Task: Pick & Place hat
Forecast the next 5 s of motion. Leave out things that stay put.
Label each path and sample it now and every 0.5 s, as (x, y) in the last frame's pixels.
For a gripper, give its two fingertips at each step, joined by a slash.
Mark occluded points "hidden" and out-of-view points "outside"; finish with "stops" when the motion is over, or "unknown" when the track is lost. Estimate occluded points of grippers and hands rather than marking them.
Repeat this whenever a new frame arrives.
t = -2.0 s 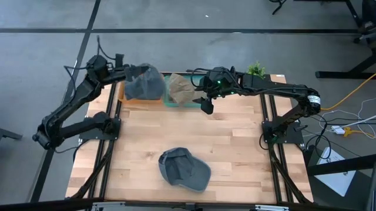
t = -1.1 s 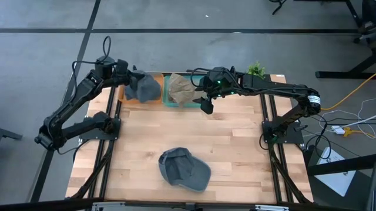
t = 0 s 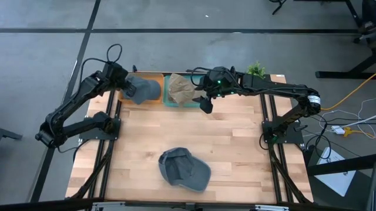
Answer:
blue-grey baseball cap: (184, 169) (184, 169) (184, 169) (184, 169) (184, 169) (184, 169) (184, 169) (184, 169) (184, 170) (191, 158) (194, 138)
robot's left gripper: (126, 82)/(131, 85) (130, 73)/(137, 76) (138, 68)/(140, 71) (145, 84)/(143, 89) (156, 102)/(154, 106) (166, 133)/(167, 136) (167, 145)/(169, 148) (164, 152)/(164, 157) (160, 156)/(159, 161) (160, 155)/(159, 161) (167, 129)/(167, 135)
robot's right gripper: (193, 100)/(195, 90) (195, 101)/(197, 91) (194, 104)/(197, 95) (196, 126)/(196, 118) (207, 141)/(207, 132) (209, 150)/(209, 139) (203, 159)/(203, 149) (198, 166)/(200, 156) (197, 163)/(197, 161) (200, 159)/(200, 158) (213, 133)/(213, 132)

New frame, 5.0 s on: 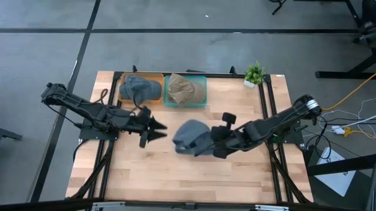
blue-grey baseball cap: (194, 138) (194, 131) (194, 125) (191, 122) (189, 120) (186, 117) (182, 112) (180, 111) (179, 113) (179, 116) (177, 120)
robot's left gripper: (167, 129)/(167, 135) (170, 122)/(171, 128) (170, 118)/(172, 123) (169, 119)/(171, 124) (165, 124)/(168, 129) (165, 125)/(167, 130) (165, 123)/(167, 130) (169, 112)/(170, 122) (167, 103)/(170, 113) (162, 109)/(164, 118) (171, 107)/(173, 115)
robot's right gripper: (213, 133)/(213, 132) (215, 125)/(215, 124) (213, 116)/(213, 115) (213, 111)/(213, 111) (212, 112)/(212, 111) (203, 111)/(204, 111) (201, 108)/(201, 107) (198, 106)/(198, 106) (198, 106)/(198, 106) (199, 106)/(199, 106) (192, 111)/(192, 110)

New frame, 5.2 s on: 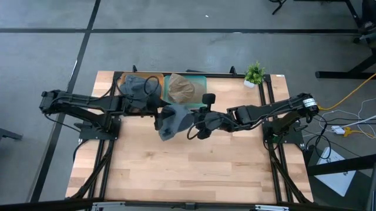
blue-grey baseball cap: (176, 121) (173, 111) (169, 101) (174, 114) (172, 126) (172, 132) (174, 133) (180, 131) (183, 125) (182, 121) (182, 120)
robot's left gripper: (172, 106)/(174, 113) (166, 93)/(167, 93) (162, 82)/(162, 82) (169, 102)/(169, 102) (169, 115)/(169, 115) (173, 117)/(173, 117) (174, 116)/(174, 117) (171, 115)/(171, 119) (168, 113)/(169, 112) (171, 117)/(173, 113) (175, 113)/(176, 109)
robot's right gripper: (192, 111)/(192, 110) (192, 111)/(192, 110) (190, 117)/(191, 114) (186, 129)/(188, 121) (180, 126)/(182, 114) (176, 131)/(174, 119) (175, 129)/(174, 125) (179, 128)/(179, 128) (184, 123)/(184, 122) stops

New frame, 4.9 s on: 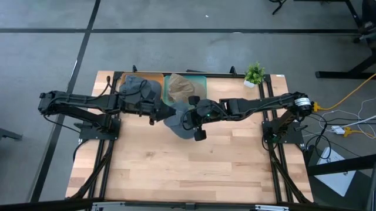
blue-grey baseball cap: (182, 120) (182, 118) (182, 111) (183, 113) (183, 120) (174, 123) (161, 114) (150, 100) (142, 91) (141, 87) (144, 85)
robot's left gripper: (174, 115)/(176, 111) (176, 114)/(177, 110) (177, 118)/(179, 114) (178, 116)/(179, 114) (178, 112)/(178, 112) (176, 110)/(176, 110) (169, 103)/(169, 103) (150, 88)/(150, 88) (142, 80)/(142, 80) (151, 83)/(151, 83) (151, 80)/(151, 80)
robot's right gripper: (182, 120)/(182, 120) (183, 119)/(183, 119) (183, 116)/(183, 115) (183, 116)/(183, 115) (183, 121)/(183, 121) (188, 131)/(188, 123) (200, 131)/(201, 121) (205, 121)/(207, 112) (204, 113)/(208, 104) (204, 107)/(209, 100) (204, 107)/(209, 99)

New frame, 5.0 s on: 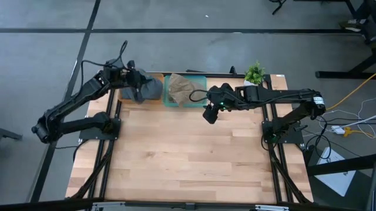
robot's left gripper: (151, 80)/(151, 80) (140, 86)/(140, 86) (134, 84)/(134, 85) (132, 88)/(136, 92) (130, 79)/(135, 83) (131, 70)/(136, 73) (134, 56)/(137, 57) (142, 55)/(143, 60) (149, 61)/(150, 66) (154, 62)/(155, 66) (161, 66)/(163, 71)
robot's right gripper: (204, 107)/(209, 99) (204, 105)/(209, 98) (204, 105)/(209, 98) (204, 105)/(209, 98) (205, 106)/(210, 98) (206, 106)/(211, 100) (202, 105)/(208, 100) (204, 119)/(208, 112) (209, 135)/(210, 128) (222, 133)/(220, 126) (231, 128)/(228, 121)

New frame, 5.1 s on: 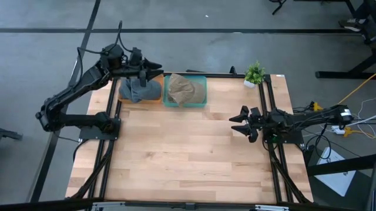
robot's left gripper: (162, 67)/(163, 71) (163, 68)/(164, 73) (169, 87)/(170, 93) (161, 104)/(163, 109) (157, 120)/(157, 126) (151, 121)/(150, 127) stops

